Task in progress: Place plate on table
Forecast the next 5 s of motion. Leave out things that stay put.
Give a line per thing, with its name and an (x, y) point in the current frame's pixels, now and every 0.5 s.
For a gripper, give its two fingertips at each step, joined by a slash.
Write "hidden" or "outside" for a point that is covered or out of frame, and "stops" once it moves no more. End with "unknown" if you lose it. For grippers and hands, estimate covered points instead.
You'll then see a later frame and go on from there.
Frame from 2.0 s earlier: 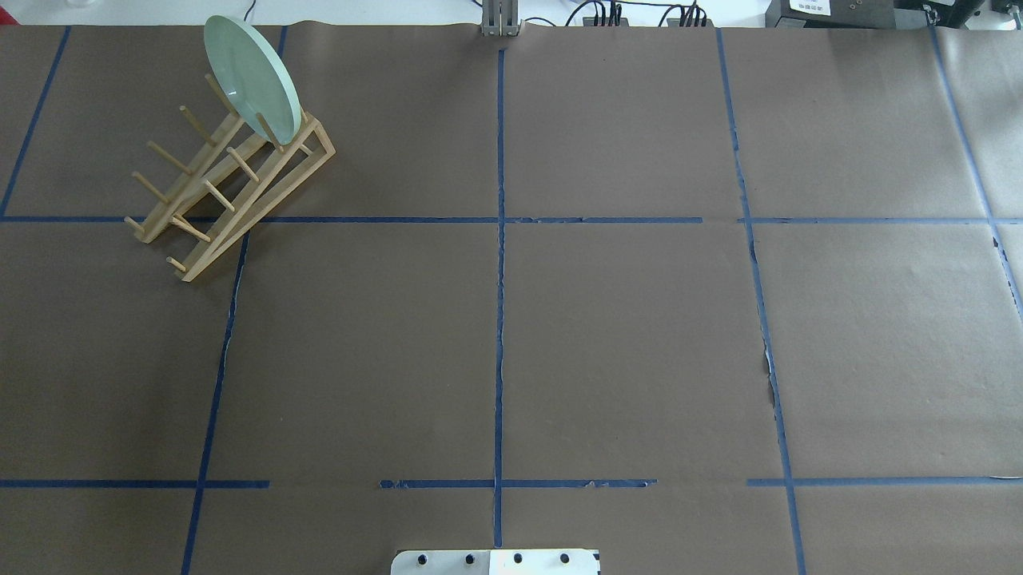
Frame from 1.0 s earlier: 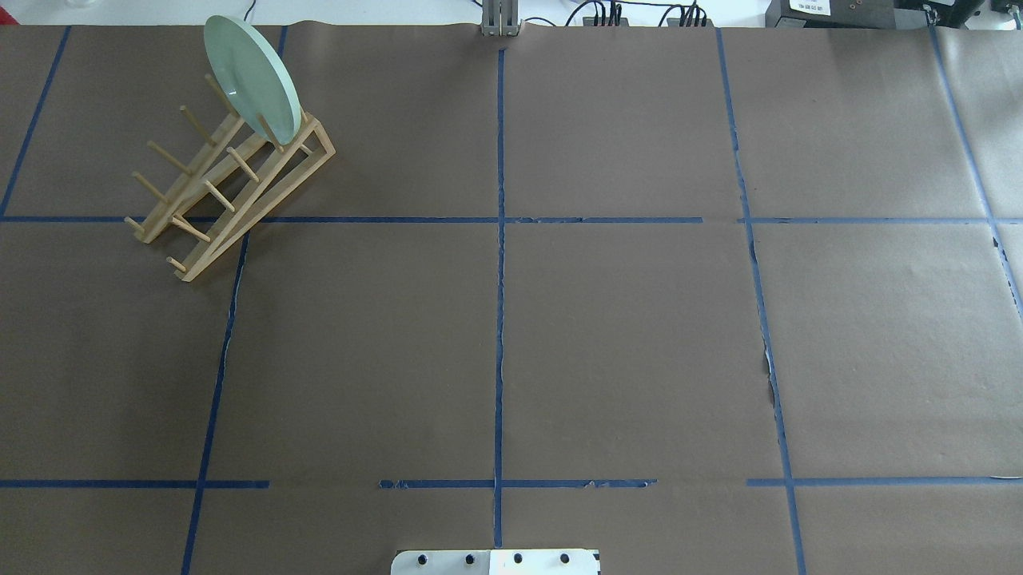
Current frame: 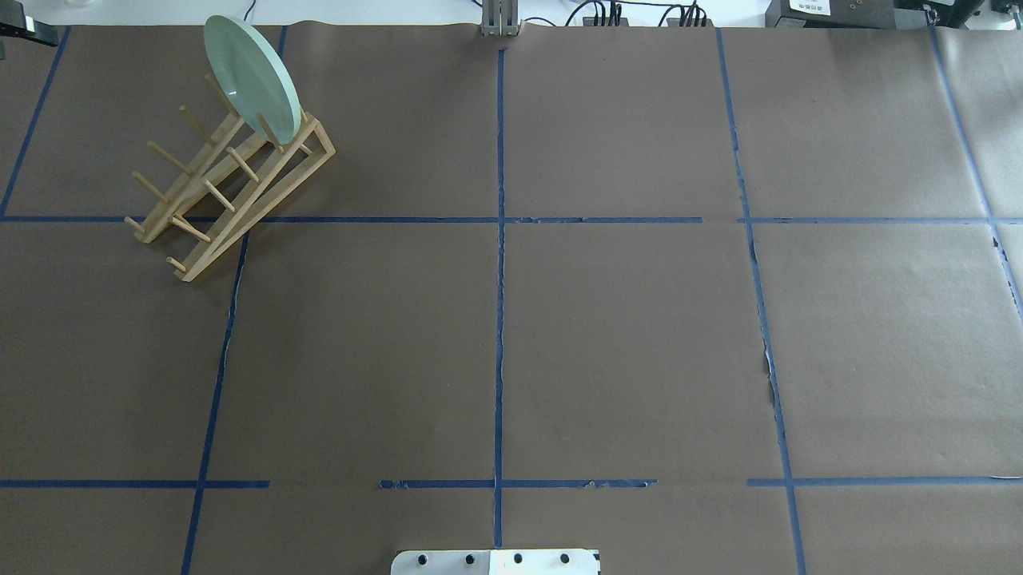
black robot gripper: (58, 37)/(3, 54) (146, 27)/(110, 67) (205, 8)/(188, 69) (246, 15)/(238, 78) (261, 32)/(256, 69) (265, 38)/(260, 64) (266, 41)/(261, 60) (265, 43)/(259, 56) (258, 34)/(251, 45) (248, 29)/(242, 39) (236, 29)/(229, 40)

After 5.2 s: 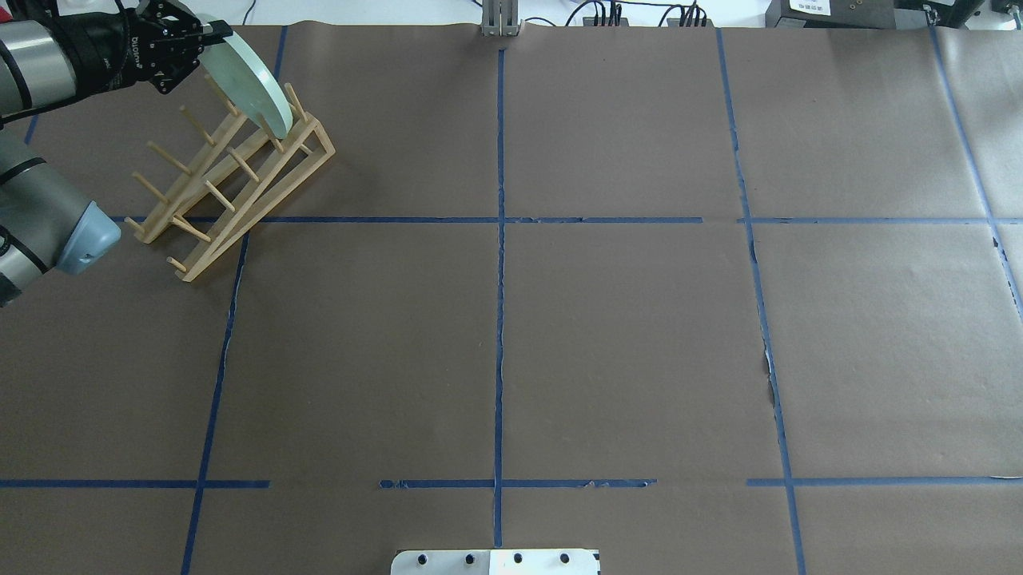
pale green plate: (243, 75) (224, 51) (207, 31) (195, 17) (192, 6) (212, 33) (260, 85) (293, 133) (325, 199) (335, 245) (354, 284)
black robot gripper: (232, 29)/(225, 40) (193, 12)/(186, 19) (159, 0)/(153, 3) (142, 0)/(136, 0) outside (222, 0)/(216, 0) (289, 34)/(279, 39) (334, 106)/(323, 108) (370, 195)/(359, 196) (382, 271)/(374, 268) (398, 309)/(390, 305)

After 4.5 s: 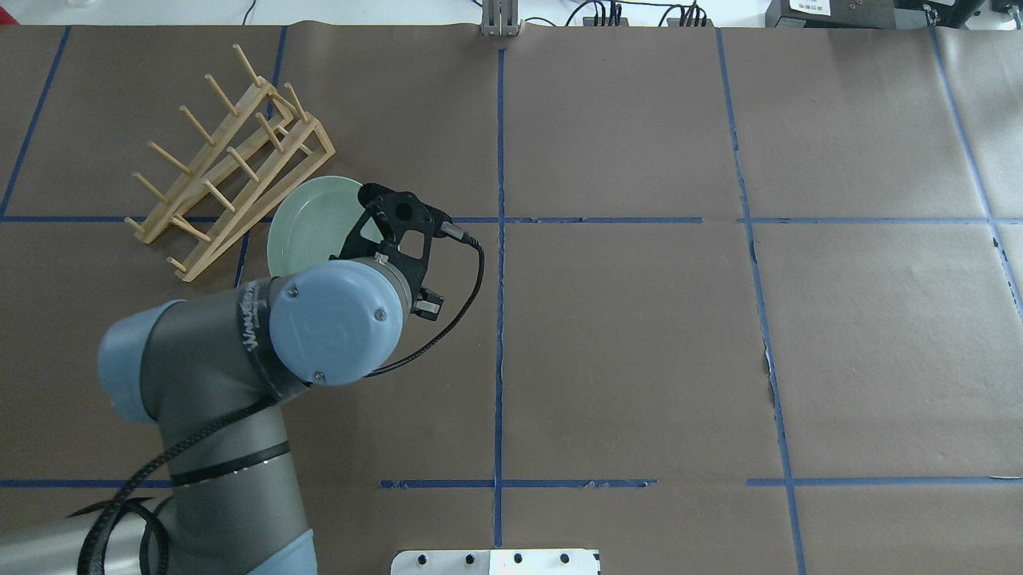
pale green plate: (334, 243) (352, 281) (363, 307) stops
black robot gripper: (380, 268)/(372, 265) (397, 306)/(389, 302) (411, 334)/(395, 326) (411, 326)/(377, 311) (376, 264)/(331, 248) (265, 128)/(221, 115) (147, 35)/(105, 26) outside outside outside outside

